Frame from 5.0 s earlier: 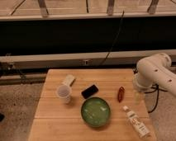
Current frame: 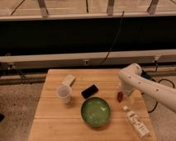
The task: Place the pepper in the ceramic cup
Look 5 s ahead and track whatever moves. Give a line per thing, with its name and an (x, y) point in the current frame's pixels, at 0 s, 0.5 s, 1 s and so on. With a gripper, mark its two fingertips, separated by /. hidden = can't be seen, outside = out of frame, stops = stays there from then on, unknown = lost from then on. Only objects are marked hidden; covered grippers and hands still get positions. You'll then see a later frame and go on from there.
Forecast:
red pepper: (121, 94) (121, 94) (121, 94) (121, 94) (124, 92) (125, 90) stops
robot gripper: (120, 88)/(131, 104) (119, 89)/(131, 103) (118, 90)/(131, 103) (117, 91)/(131, 103) (121, 93)/(128, 99) (122, 94)/(125, 96) (120, 92)/(123, 94) (117, 90)/(119, 92) (113, 88)/(115, 90) (109, 87)/(113, 89) (106, 85)/(112, 88)

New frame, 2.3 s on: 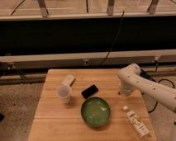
robot gripper: (123, 95)/(126, 97) (121, 92)/(124, 95) (118, 90)/(120, 92) (114, 89)/(116, 91) (111, 87)/(114, 89) (107, 86)/(112, 88) (107, 85)/(115, 88) (109, 85)/(119, 89) (111, 84)/(124, 91) (113, 84)/(129, 92) (113, 85)/(131, 92)

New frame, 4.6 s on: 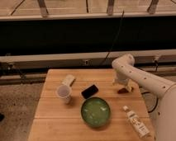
robot gripper: (113, 84)/(130, 92) (113, 86)/(131, 92) (114, 87)/(131, 93) (115, 88)/(131, 93) (117, 89)/(130, 93) (119, 89)/(128, 93) (123, 91)/(126, 93) (121, 89)/(123, 91) (117, 87)/(120, 88) (116, 85)/(124, 87) (114, 83)/(128, 85)

